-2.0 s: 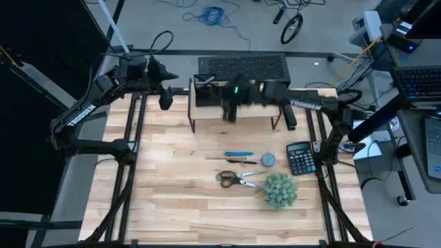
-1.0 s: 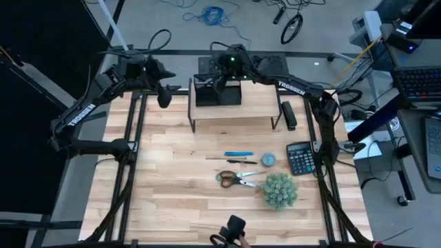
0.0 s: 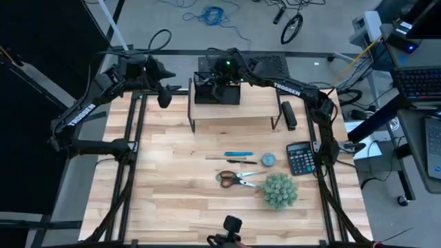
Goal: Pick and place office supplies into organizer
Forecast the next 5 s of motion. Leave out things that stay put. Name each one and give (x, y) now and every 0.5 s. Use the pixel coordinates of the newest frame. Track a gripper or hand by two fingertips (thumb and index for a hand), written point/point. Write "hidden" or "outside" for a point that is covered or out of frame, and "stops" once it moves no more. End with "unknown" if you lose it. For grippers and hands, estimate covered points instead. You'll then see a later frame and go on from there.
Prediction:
lavender pen: (206, 82) (209, 85) (211, 87) hidden (236, 154) (237, 156) (239, 158) stops
left gripper: (175, 76)/(175, 74) (175, 76)/(175, 74) (175, 76)/(175, 74) (175, 76)/(175, 74) (175, 77)/(175, 76) (176, 79)/(176, 78) (177, 81)/(177, 79) (177, 81)/(177, 80) (177, 79)/(177, 78) (180, 76)/(180, 75) (190, 73)/(191, 69)
right gripper: (208, 81)/(208, 79) (212, 84)/(212, 82) (215, 88)/(215, 85) (229, 115)/(229, 113) (237, 146)/(237, 143) (235, 158)/(235, 153) (233, 162)/(233, 153) (230, 155)/(230, 143) (220, 111)/(219, 101) (213, 79)/(212, 69) (224, 73)/(222, 63)

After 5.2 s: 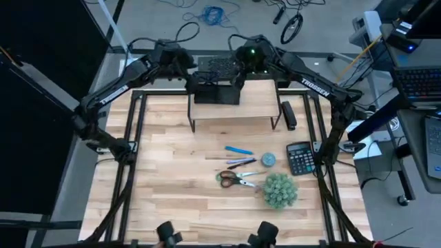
left gripper: (196, 72)/(197, 65) (203, 80)/(208, 71) (206, 81)/(212, 74) (207, 83)/(213, 77) (206, 84)/(212, 78) (205, 84)/(212, 78) (205, 84)/(211, 78) (203, 83)/(209, 76) (199, 76)/(205, 68) (201, 66)/(203, 60) (204, 64)/(204, 60)
right gripper: (232, 74)/(230, 63) (233, 76)/(231, 66) (224, 81)/(221, 71) (215, 83)/(214, 74) (211, 84)/(210, 77) (209, 84)/(208, 79) (208, 84)/(208, 81) (207, 84)/(207, 81) (209, 82)/(209, 79) (208, 78)/(208, 76) (205, 78)/(205, 75)
hand on the left: outside outside (172, 243)/(175, 232) (174, 243)/(177, 231) (174, 244)/(177, 234) (175, 245)/(178, 235) (174, 246)/(177, 235) (169, 246)/(172, 237) (161, 247)/(165, 240) outside outside
hand on the right: outside (268, 246)/(270, 236) (260, 245)/(262, 234) (252, 245)/(254, 234) (245, 245)/(247, 234) (242, 245)/(243, 235) (240, 245)/(242, 236) (241, 245)/(242, 236) (244, 245)/(245, 235) (239, 246)/(241, 240) outside

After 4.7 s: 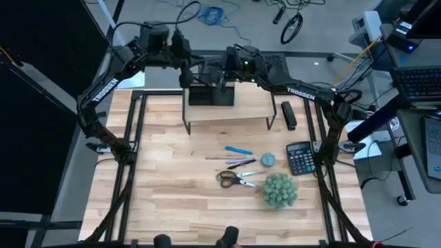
dark blue pen: (201, 79) (200, 79) (209, 84) hidden hidden (234, 153) (233, 156) (233, 157) (233, 158) (233, 160) (236, 163)
left gripper: (203, 62)/(203, 58) (205, 65)/(205, 61) (200, 61)/(200, 58) (195, 62)/(195, 60) (189, 68)/(189, 65) stops
right gripper: (206, 77)/(206, 74) (205, 78)/(205, 75) (215, 83)/(215, 80) (225, 106)/(225, 103) (237, 145)/(237, 143) (237, 153)/(237, 150) (236, 157)/(236, 154) (235, 158)/(235, 155) (235, 160)/(235, 155) (234, 162)/(234, 153) (230, 152)/(230, 141)

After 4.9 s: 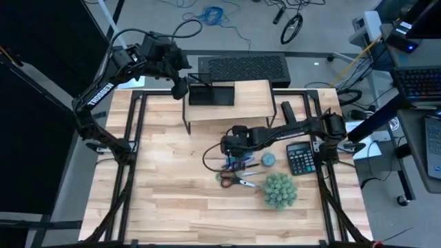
left gripper: (192, 68)/(192, 66) (185, 64)/(185, 62) (187, 59)/(187, 56) (188, 70)/(185, 59) (191, 74)/(191, 64) (193, 76)/(194, 70) (193, 76)/(194, 72) (192, 74)/(193, 72) (192, 73)/(193, 71) stops
right gripper: (232, 163)/(232, 152) (223, 108)/(222, 99) (210, 79)/(209, 70) (212, 76)/(210, 67) (215, 78)/(213, 69) (216, 80)/(215, 71) (216, 80)/(215, 71) (216, 80)/(215, 71) (214, 78)/(212, 69) (212, 76)/(210, 67) (205, 75)/(204, 65)
hand on the left: outside (127, 247)/(130, 240) outside outside outside outside outside outside outside (135, 245)/(139, 234) (136, 245)/(140, 235)
hand on the right: outside outside (243, 247)/(245, 243) (245, 238)/(246, 225) (249, 237)/(250, 224) (249, 238)/(251, 225) (249, 238)/(251, 225) (248, 238)/(250, 225) (244, 239)/(244, 227) (239, 239)/(239, 228) (228, 237)/(227, 226)

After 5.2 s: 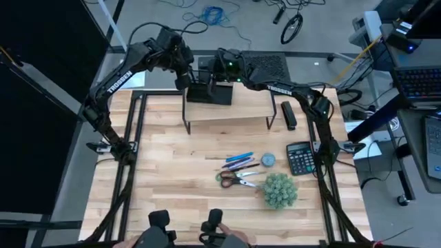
black marker: (199, 72) (201, 70) (200, 71) (201, 68) (216, 74) hidden hidden hidden hidden hidden hidden
left gripper: (193, 70)/(194, 68) (196, 70)/(197, 67) (195, 70)/(197, 67) (193, 69)/(195, 63) (181, 59)/(181, 53) (183, 60)/(181, 52) (185, 61)/(180, 52) (187, 63)/(181, 52) stops
right gripper: (201, 74)/(201, 65) (201, 72)/(200, 68) (200, 72)/(200, 69) (201, 70)/(201, 67) (217, 75)/(217, 72) (224, 115)/(224, 113) (231, 156)/(231, 153) (238, 167)/(237, 164) (238, 168)/(238, 165) (239, 173)/(238, 169) (237, 174)/(235, 165)
hand on the left: (136, 246)/(141, 236) (136, 247)/(138, 240) (148, 247)/(153, 240) (139, 245)/(141, 236) outside outside outside outside outside outside outside

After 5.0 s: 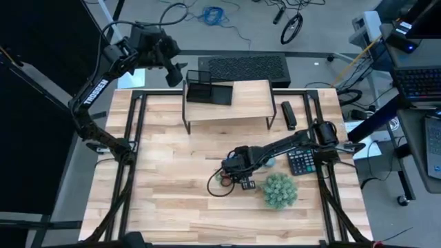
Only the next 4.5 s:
right gripper: (237, 174)/(235, 165) (236, 175)/(234, 164) (236, 176)/(234, 163) (236, 178)/(234, 163) (236, 175)/(234, 162) (236, 168)/(235, 160) (234, 165)/(233, 155) (230, 147)/(229, 136) (224, 118)/(224, 107) (230, 94)/(229, 83)

